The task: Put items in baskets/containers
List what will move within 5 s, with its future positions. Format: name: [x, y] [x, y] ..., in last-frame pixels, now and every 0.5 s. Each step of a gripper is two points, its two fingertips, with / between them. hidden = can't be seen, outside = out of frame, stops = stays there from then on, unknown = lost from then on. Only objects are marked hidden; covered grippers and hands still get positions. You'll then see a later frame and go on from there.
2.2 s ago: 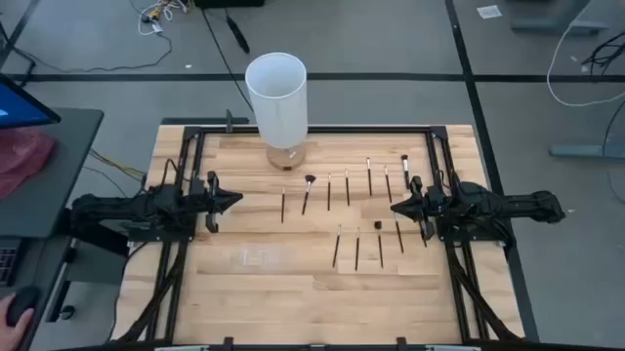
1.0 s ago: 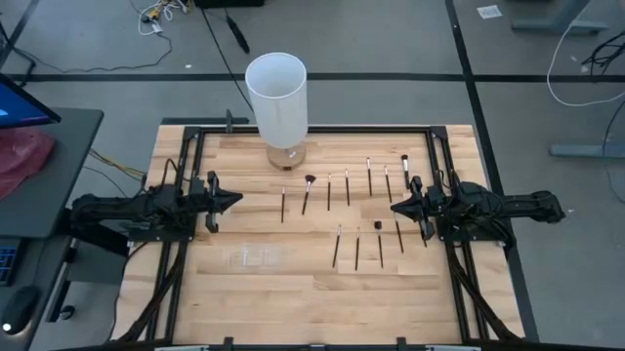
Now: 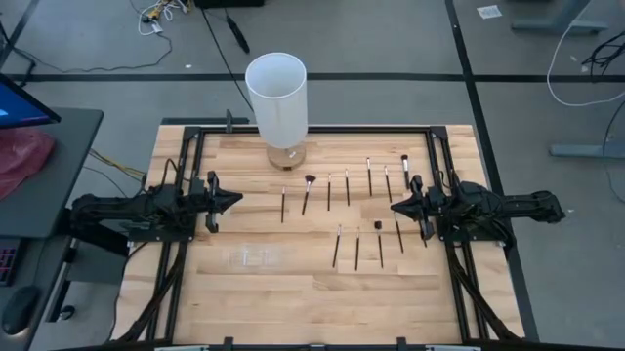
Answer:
wide flat makeup brush: [406, 172] [406, 172] [406, 172] [406, 172] [406, 172] [406, 172] [406, 172] [407, 171] [405, 171] [392, 177] [362, 187]
robot's right gripper: [391, 207]/[391, 207] [404, 177]/[404, 176] [398, 159]/[399, 159] [395, 153]/[398, 152] [402, 164]/[415, 162] [403, 168]/[415, 166] [404, 170]/[411, 169] [404, 171]/[406, 170] [402, 170]/[404, 170] [384, 166]/[386, 165] [351, 174]/[352, 173]

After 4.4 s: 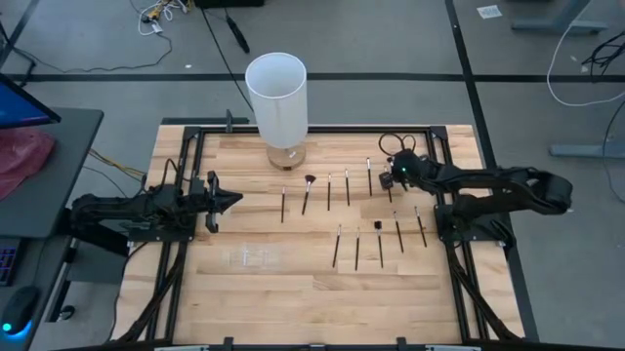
wide flat makeup brush: [398, 175] [368, 185] [338, 195] [319, 206] [316, 213] [315, 214] [313, 216] [313, 217] [312, 217] [295, 219] [274, 223]
robot's left gripper: [243, 196]/[243, 196] [241, 190]/[241, 190] [262, 201]/[262, 206] [304, 209]/[303, 225] [322, 210]/[319, 226] [331, 213]/[329, 225] [325, 221]/[324, 227] [323, 219]/[321, 227] [323, 222]/[322, 226] [320, 216]/[320, 219] [274, 227]/[275, 230]
robot's right gripper: [391, 167]/[392, 167] [354, 170]/[355, 169] [330, 193]/[330, 191] [311, 206]/[312, 204] [313, 214]/[313, 212] [312, 214]/[313, 212] [311, 217]/[311, 214] [310, 217]/[311, 214] [310, 218]/[310, 215] [321, 223]/[323, 207] [326, 228]/[328, 212]

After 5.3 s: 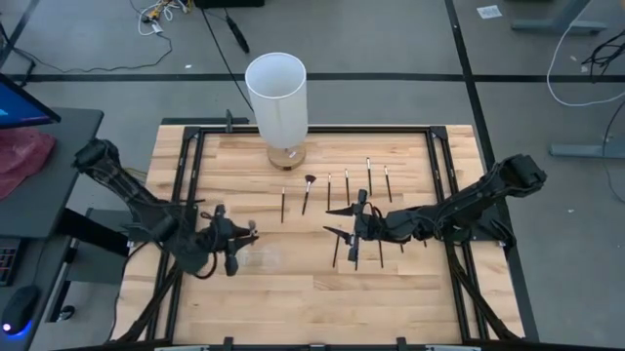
wide flat makeup brush: [253, 234] [251, 243] [250, 248] [252, 249] [254, 252] stops
robot's left gripper: [257, 233]/[258, 236] [256, 242]/[257, 245] [257, 246]/[259, 249] [258, 245]/[260, 250] [261, 251]/[263, 258] [253, 247]/[255, 254] [250, 245]/[250, 253] [252, 245]/[252, 251] [252, 250]/[252, 250] [247, 248]/[247, 250] [247, 246]/[247, 254]

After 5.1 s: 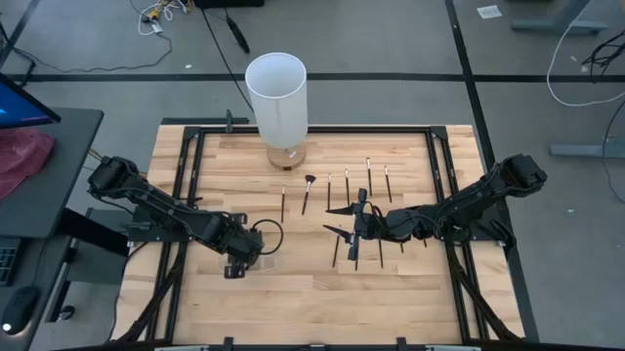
thin makeup brush: [388, 184] [388, 184] [388, 184] [388, 184] [388, 184] [388, 184] [388, 184] [381, 185] [359, 185] [342, 204] [333, 214]
robot's left gripper: [247, 245]/[247, 255] [247, 238]/[246, 254] [266, 209]/[267, 227] [278, 186]/[283, 200] [278, 193]/[282, 207] [278, 193]/[282, 208] [278, 193]/[282, 208] [278, 194]/[282, 209] [288, 204]/[290, 219] [316, 204]/[315, 220] [328, 208]/[325, 224]
robot's right gripper: [323, 225]/[326, 211] [323, 225]/[326, 212] [336, 228]/[338, 216] [377, 200]/[386, 194] [386, 179]/[395, 177] [388, 181]/[392, 181] [388, 183]/[389, 183] [379, 185]/[379, 185] [357, 185]/[357, 185] [345, 207]/[345, 206] [333, 217]/[333, 216]

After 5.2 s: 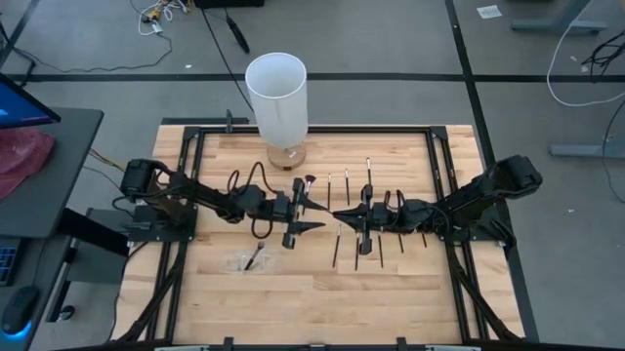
thin makeup brush: [332, 214] [333, 214] [332, 215] [332, 216] [305, 219] [265, 230] [233, 246] [231, 251] stops
robot's left gripper: [328, 210]/[326, 224] [332, 210]/[331, 219] [332, 215]/[331, 216] [331, 219]/[331, 220] [322, 218]/[322, 219] [258, 228]/[258, 229] [231, 240]/[231, 241] [235, 244]/[235, 245] stops
robot's right gripper: [334, 215]/[334, 215] [334, 216]/[334, 215] [334, 217]/[334, 216] [334, 217]/[334, 217] [341, 217]/[342, 207] [344, 223]/[345, 211] stops

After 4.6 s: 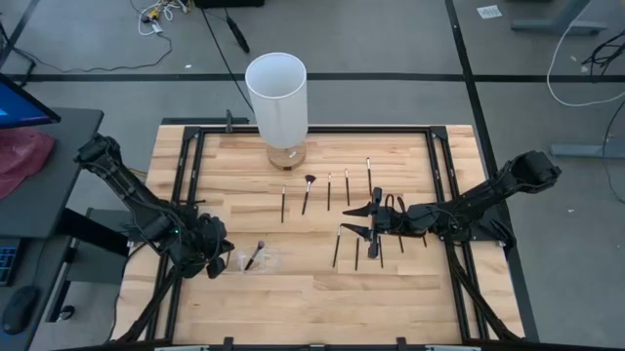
robot's left gripper: [234, 246]/[234, 248] [235, 246]/[235, 247] [235, 246]/[235, 247] [235, 243]/[236, 247] [232, 244]/[234, 251] [241, 204]/[244, 211] [269, 194]/[271, 200] [273, 184]/[276, 190] stops
robot's right gripper: [341, 224]/[342, 213] [341, 224]/[342, 213] [341, 224]/[342, 213] [341, 224]/[342, 213] [341, 224]/[342, 213] [341, 223]/[342, 213] [347, 220]/[350, 212] [373, 240]/[378, 234] [378, 236]/[384, 231] [375, 237]/[379, 231] [374, 232]/[375, 232]

